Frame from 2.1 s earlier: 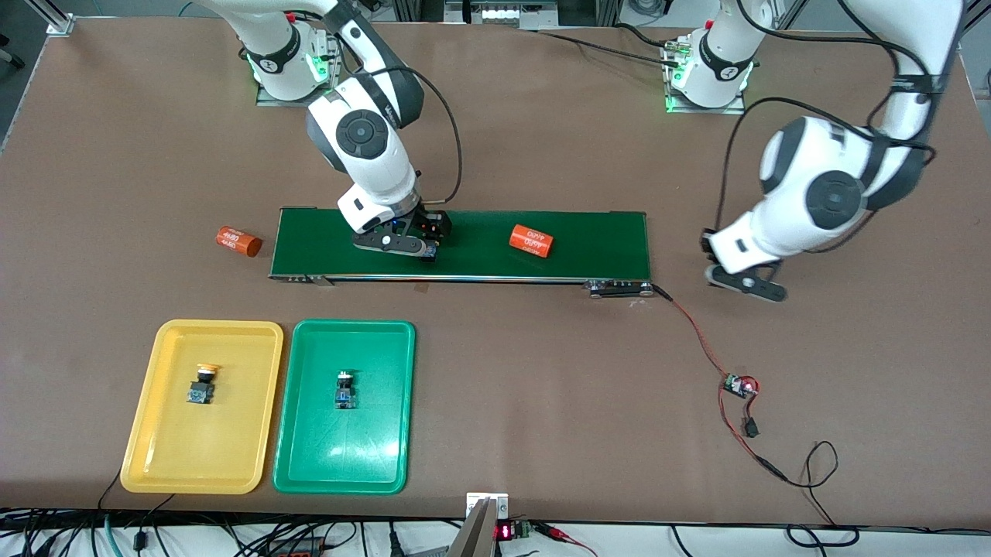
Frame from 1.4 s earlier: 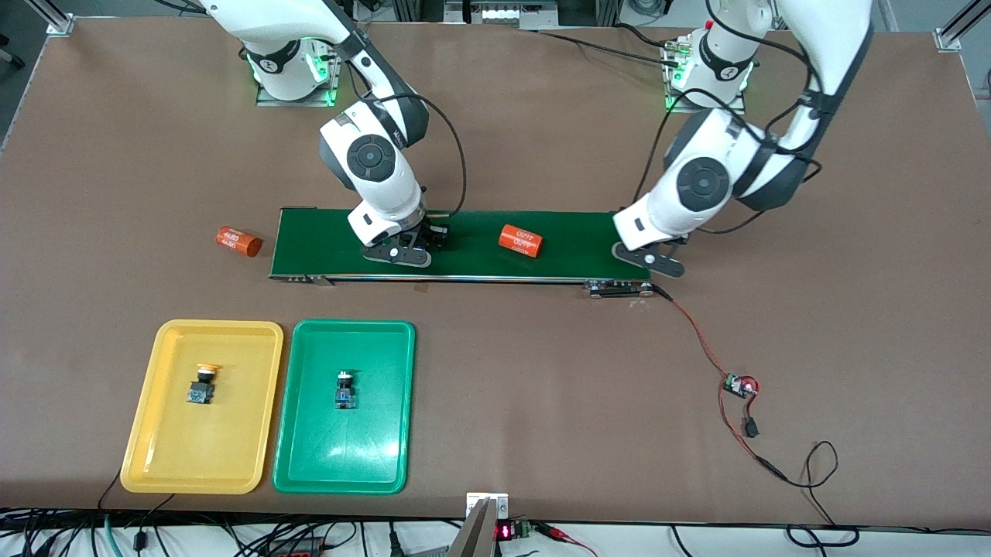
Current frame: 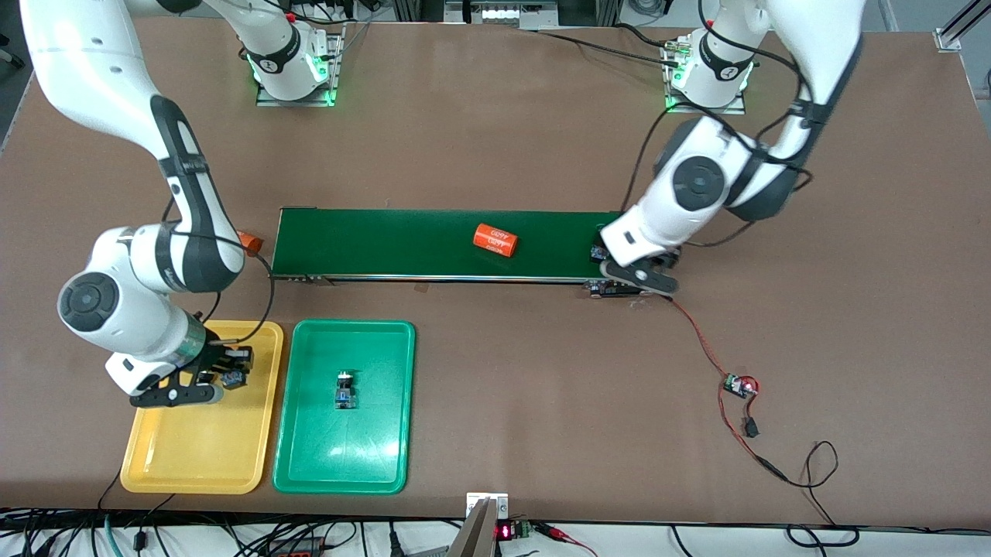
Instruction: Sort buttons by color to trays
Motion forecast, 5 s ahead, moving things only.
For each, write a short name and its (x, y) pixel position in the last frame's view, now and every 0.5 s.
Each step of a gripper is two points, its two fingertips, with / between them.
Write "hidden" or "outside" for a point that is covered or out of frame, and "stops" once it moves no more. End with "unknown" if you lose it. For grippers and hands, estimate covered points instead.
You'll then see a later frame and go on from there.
orange cylinder: (495, 240) (487, 240) (479, 240) (470, 240) (462, 240) (453, 239) (444, 238) (436, 239) (427, 240) (419, 239) (409, 238)
green push button: (601, 246) (593, 244) (585, 243) (577, 243) (568, 243) (559, 243) (550, 243) (542, 243) (532, 243) (524, 243) (514, 243)
robot's left gripper: (603, 249)/(644, 262) (697, 312)/(746, 313) (793, 315)/(849, 308) (845, 297)/(904, 287) (850, 283)/(910, 273) (873, 256)/(934, 251) (872, 255)/(934, 250) (871, 253)/(935, 247) (874, 252)/(938, 246) (869, 252)/(933, 247) (865, 252)/(928, 247)
robot's right gripper: (225, 369)/(245, 368) (233, 383)/(252, 382) (222, 383)/(256, 381) (236, 359)/(281, 358) (279, 270)/(327, 272) (350, 225)/(396, 231) (374, 229)/(417, 236) (375, 231)/(417, 238) (382, 231)/(425, 234) stops

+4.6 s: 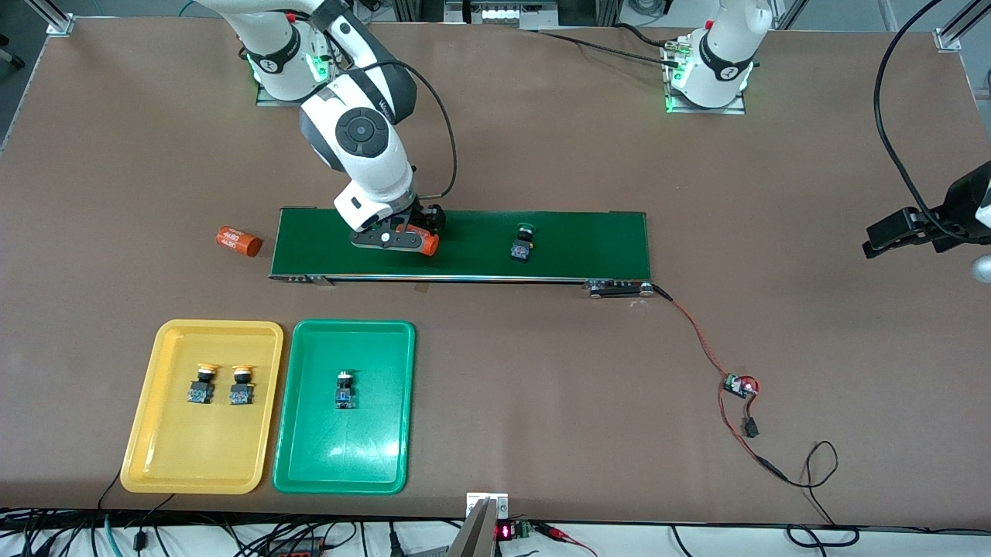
orange cylinder: (417, 238) (407, 238) hidden hidden hidden hidden (360, 236) (353, 235) (344, 235) (335, 235) (327, 235)
green push button: (522, 243) (512, 243) (503, 243) (494, 243) (484, 243) (474, 243) (466, 243) (457, 243) (449, 243) hidden hidden
robot's left gripper: (867, 252)/(931, 247) (865, 252)/(928, 247) (848, 257)/(909, 253) (848, 225)/(911, 223) stops
robot's right gripper: (388, 229)/(430, 233) (389, 230)/(431, 235) (389, 231)/(431, 236) (390, 233)/(433, 238) (393, 234)/(435, 239) (404, 240)/(446, 244) stops

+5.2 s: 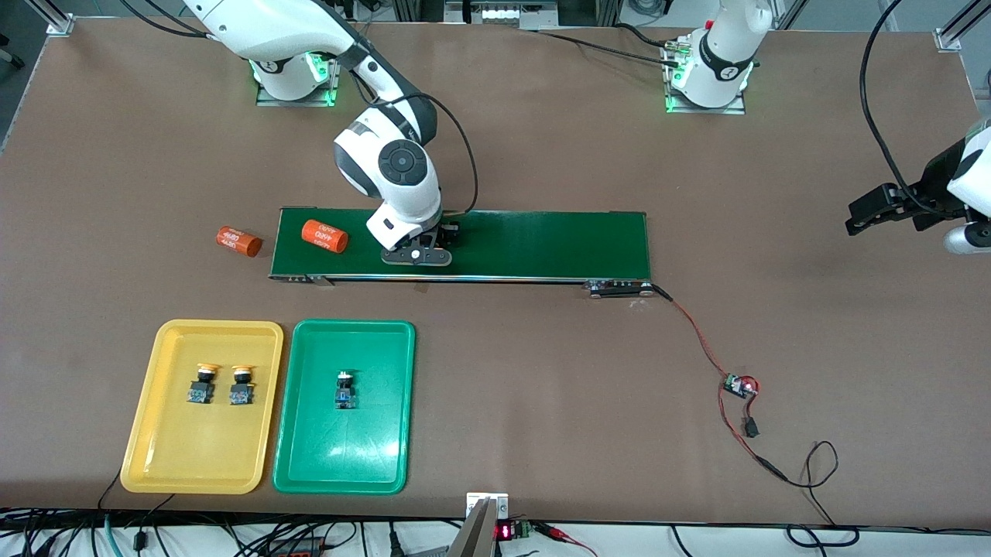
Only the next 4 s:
orange cylinder: (324, 235) (314, 235) (305, 234) (296, 234) (287, 234) (279, 233) (270, 235) (258, 229) (271, 210)
robot's right gripper: (412, 245)/(442, 246) (402, 273)/(422, 275) (355, 366)/(377, 365) (366, 396)/(386, 395) (351, 398)/(388, 396) (310, 395)/(355, 396) (208, 318)/(262, 319) (57, 205)/(122, 209) (48, 177)/(111, 182)

